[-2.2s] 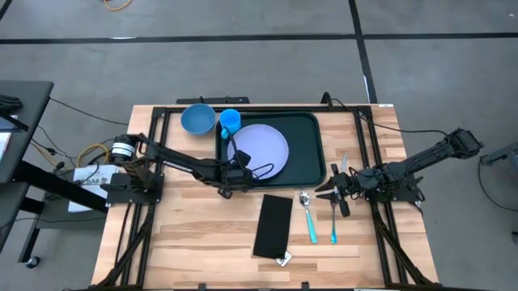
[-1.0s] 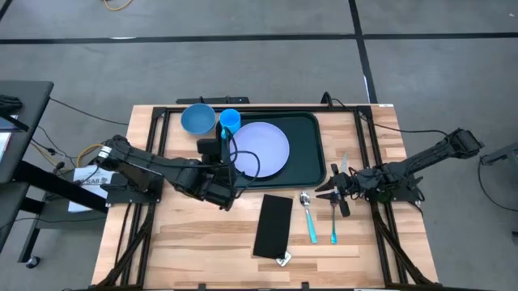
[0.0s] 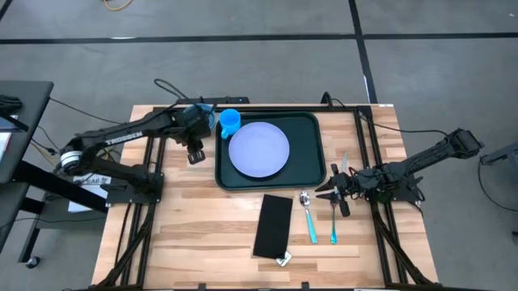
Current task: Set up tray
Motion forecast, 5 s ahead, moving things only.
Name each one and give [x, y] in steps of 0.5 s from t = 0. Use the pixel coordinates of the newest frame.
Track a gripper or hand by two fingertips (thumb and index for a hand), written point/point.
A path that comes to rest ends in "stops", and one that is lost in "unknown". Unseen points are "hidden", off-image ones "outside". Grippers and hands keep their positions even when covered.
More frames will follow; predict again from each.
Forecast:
blue bowl: [198, 119] [198, 119] [198, 119] hidden hidden hidden hidden hidden [187, 133] [184, 157] [188, 174]
robot's left gripper: [201, 141]/[202, 146] [202, 140]/[202, 145] [200, 135]/[200, 139] [198, 134]/[199, 139] [200, 129]/[201, 137] [200, 132]/[201, 140] [200, 136]/[201, 143] [197, 139]/[197, 142] [191, 148]/[191, 148] [189, 174]/[189, 174] [191, 195]/[192, 196]

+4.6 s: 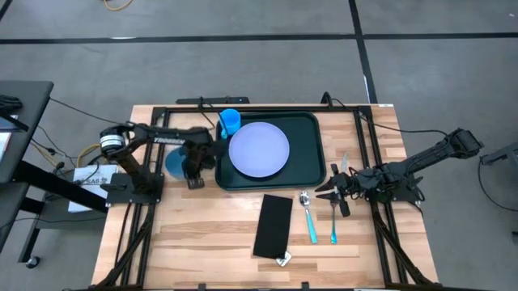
blue bowl: [183, 163] [189, 176] [199, 171] [222, 155] [246, 140] [267, 135] [264, 136] [263, 138] [260, 142] [257, 145] [256, 146]
robot's left gripper: [187, 180]/[187, 181] [194, 196]/[194, 196] [203, 194]/[203, 194] [209, 178]/[209, 178] [246, 164]/[246, 164] [261, 156]/[261, 156] [257, 156]/[257, 156] [259, 158]/[259, 158] [254, 163]/[254, 163] stops

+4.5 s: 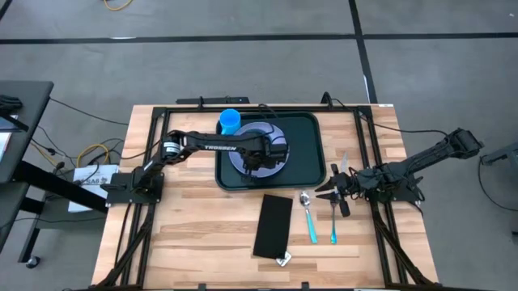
robot's left gripper: [250, 163]/[250, 163] [251, 164]/[251, 164] [251, 163]/[251, 164] [252, 162]/[251, 166] [252, 161]/[250, 169] [249, 160]/[247, 169] [251, 157]/[250, 166] [259, 185]/[257, 196] [262, 221]/[261, 232] [238, 228]/[233, 240] [218, 196]/[216, 208]

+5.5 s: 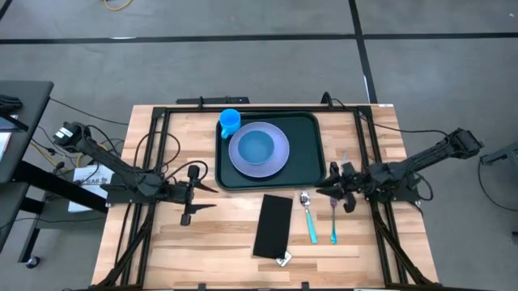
black folded napkin: [274, 226] [274, 226] [274, 226] [274, 226] [274, 226] [274, 226] [274, 226] [274, 226] [274, 226] [276, 226] [283, 233]
robot's right gripper: [316, 191]/[315, 187] [324, 172]/[322, 169] [286, 183]/[286, 178] [274, 219]/[273, 214] [272, 240]/[270, 235] [272, 245]/[272, 239] [276, 257]/[275, 251] [273, 261]/[273, 252] [275, 258]/[275, 246] [276, 250]/[276, 249] [286, 249]/[286, 248]

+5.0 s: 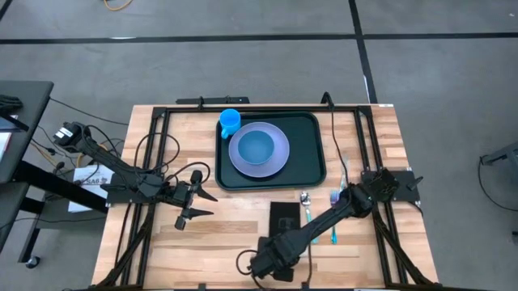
black folded napkin: [284, 234] [290, 231] [308, 211] [313, 163] [317, 129] [318, 124] [315, 113] [312, 102] [303, 110] [301, 122] [302, 133]
human hand: outside outside outside outside outside outside outside [344, 277]/[343, 255] [333, 287]/[334, 271] outside outside
robot's left gripper: [218, 202]/[214, 213] [218, 202]/[214, 213] [216, 206]/[212, 217] [215, 207]/[211, 218] [217, 202]/[214, 214] [213, 196]/[210, 208] [213, 192]/[211, 204] stops
robot's right gripper: [287, 248]/[287, 248] [285, 228]/[285, 228] [308, 208]/[308, 208] [323, 155]/[323, 155] [330, 122]/[330, 122] [336, 108]/[336, 108] [323, 74]/[323, 74] [316, 82]/[316, 82] [302, 107]/[302, 107] [307, 122]/[307, 122] [309, 140]/[309, 140]

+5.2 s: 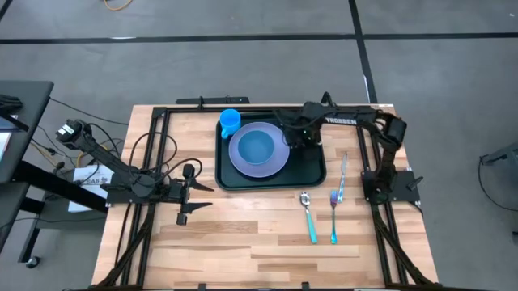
black folded napkin: [302, 137] [302, 143] [302, 145] stops
robot's left gripper: [214, 191]/[213, 203] [214, 188]/[214, 200] [214, 188]/[214, 200] [214, 188]/[214, 200] [214, 189]/[214, 201] [214, 189]/[213, 201] [213, 187]/[212, 199] [213, 179]/[213, 192] [212, 178]/[213, 191] [212, 185]/[211, 198] [206, 199]/[202, 212]
robot's right gripper: [309, 145]/[309, 145] [305, 156]/[305, 156] [309, 159]/[309, 159] [307, 161]/[307, 160] [307, 165]/[306, 161] [308, 169]/[306, 158] [320, 177]/[320, 165] [324, 182]/[330, 170] [313, 186]/[321, 179] [321, 210]/[333, 203] [331, 226]/[344, 222]

